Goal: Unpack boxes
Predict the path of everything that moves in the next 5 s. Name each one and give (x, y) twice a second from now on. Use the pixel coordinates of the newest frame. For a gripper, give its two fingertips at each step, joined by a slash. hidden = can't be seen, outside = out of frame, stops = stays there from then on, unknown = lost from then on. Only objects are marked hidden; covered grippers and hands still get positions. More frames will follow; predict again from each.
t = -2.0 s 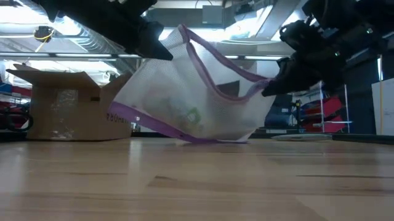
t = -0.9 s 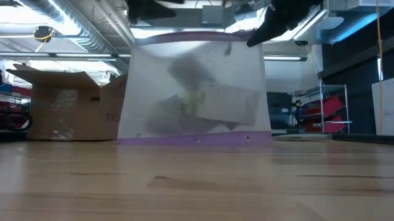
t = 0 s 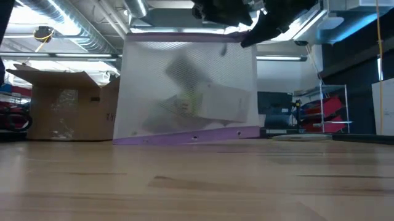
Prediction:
white mesh zipper pouch with purple trim: (187, 87) (187, 87) (187, 87) (187, 87) (187, 87) (189, 88) (195, 93) (194, 92) (196, 93) (202, 94) (225, 96)
robot's left gripper: (238, 25)/(250, 24) (238, 34)/(248, 36) (243, 38)/(244, 38) (244, 36)/(244, 36) (243, 34)/(243, 34) (239, 29)/(239, 29) (237, 35)/(237, 35) (230, 34)/(230, 34) (216, 47)/(216, 47) (207, 38)/(207, 38) (205, 39)/(205, 39)
robot's right gripper: (241, 46)/(241, 46) (241, 46)/(241, 46) (241, 46)/(241, 46) (241, 46)/(241, 46) (241, 46)/(241, 46) (244, 51)/(244, 51) (246, 53)/(246, 53) (245, 52)/(245, 52) (247, 54)/(247, 54) (253, 58)/(253, 58) (276, 56)/(276, 56)

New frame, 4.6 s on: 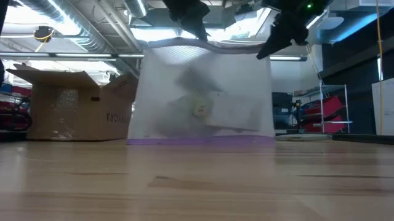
white mesh zipper pouch with purple trim: (203, 95) (231, 96) (259, 97) (285, 100) (302, 101) (287, 102) (267, 101) (270, 94) (272, 87) (294, 74) (324, 63)
robot's left gripper: (206, 39)/(206, 39) (205, 40)/(205, 40) (205, 40)/(205, 40) (204, 42)/(204, 42) (204, 43)/(204, 43) (207, 45)/(207, 45) (192, 40)/(192, 40) (190, 35)/(190, 35) (192, 19)/(192, 19) outside outside
robot's right gripper: (257, 58)/(257, 58) (280, 56)/(280, 56) (310, 57)/(310, 57) (340, 63)/(340, 63) (360, 66)/(360, 66) (354, 64)/(354, 64) (324, 59)/(324, 59) (311, 39)/(311, 39) (325, 33)/(325, 33) (375, 21)/(375, 21) outside

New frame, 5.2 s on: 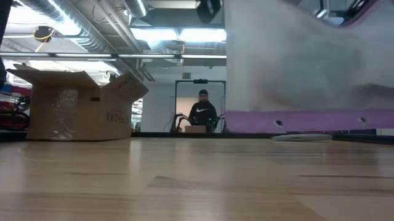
white mesh zipper pouch with purple trim: (329, 64) (278, 74) (306, 115) (320, 131) (317, 132) (314, 133) (314, 133) (316, 133) stops
robot's left gripper: outside (240, 19)/(240, 19) (248, 89)/(249, 90) (263, 99)/(263, 99) (281, 84)/(282, 83) (271, 94)/(278, 86) (252, 109)/(264, 105) (252, 111)/(266, 104) (254, 111)/(267, 104) (253, 75)/(265, 64) (243, 27)/(252, 2)
robot's right gripper: outside (319, 30)/(319, 30) (357, 87)/(350, 85) (331, 65)/(326, 63) (294, 51)/(296, 53) (296, 61)/(298, 63) (295, 89)/(299, 90) (303, 126)/(309, 128) (317, 126)/(320, 129) (309, 90)/(309, 97) (289, 42)/(287, 55)

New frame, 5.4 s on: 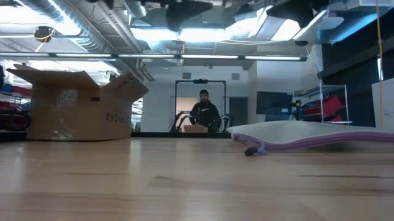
brown Sephora cardboard box: (79, 106) (79, 106) (79, 106) (79, 106) (79, 106) (79, 106) (79, 106) (79, 106) (78, 104) (83, 90) (134, 68)
robot's left gripper: (213, 4)/outside outside (149, 1)/outside (118, 27)/(124, 18) (81, 40)/(100, 39) (75, 50)/(94, 49) (77, 52)/(96, 50) (77, 52)/(96, 50) (77, 52)/(96, 50) (92, 47)/(108, 38) outside
robot's right gripper: outside/(267, 13) outside (212, 1)/(219, 14) (181, 3)/(188, 15) (163, 30)/(172, 42) (148, 58)/(157, 71) (139, 64)/(146, 78) (139, 74)/(147, 86) (124, 75)/(131, 86) (129, 64)/(129, 64) (166, 39)/(166, 39)

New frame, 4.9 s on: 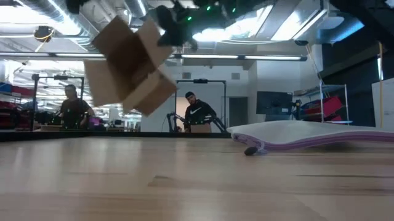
brown Sephora cardboard box: (130, 68) (146, 71) (162, 74) (180, 85) (199, 113) (174, 112) (152, 108) (140, 105) (142, 108) (147, 111) (150, 111)
robot's left gripper: outside outside (111, 14)/outside (114, 15)/outside (122, 30)/(123, 8) (126, 25)/(125, 3) (122, 6)/outside (122, 14)/outside (116, 86)/(120, 71) (121, 89)/(122, 70) (115, 85)/(111, 61)
robot's right gripper: (158, 44)/(158, 44) (188, 44)/(188, 44) (189, 45)/(189, 45) (199, 63)/(199, 63) (208, 92)/(208, 92) (187, 91)/(187, 91) (167, 95)/(167, 95) (166, 108)/(166, 108) (171, 111)/(171, 111) (193, 79)/(187, 85) (175, 76)/(176, 76)

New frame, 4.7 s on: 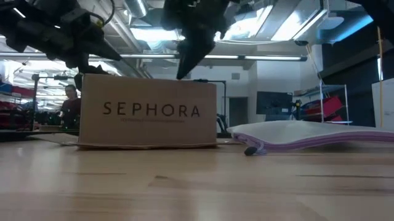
flat grey box cutter: hidden hidden hidden hidden hidden hidden hidden hidden (286, 83) (276, 70) (270, 68)
robot's left gripper: (120, 89)/(120, 68) (118, 79)/(112, 52) (126, 68)/(124, 43) (131, 59)/(129, 35) (131, 64)/(132, 42) (131, 65)/(132, 43) (130, 67)/(131, 45) (130, 67)/(131, 45) (117, 63)/(107, 42) (92, 80)/(78, 62) (110, 76)/(103, 70)
robot's right gripper: (183, 78)/(180, 80) (200, 84)/(200, 83) (249, 96)/(248, 97) (276, 101)/(275, 102) (303, 117)/(297, 117) (308, 135)/(299, 132) (309, 143)/(303, 141) (300, 127)/(299, 126) (296, 83)/(291, 83) (284, 74)/(279, 74) (272, 72)/(265, 72)

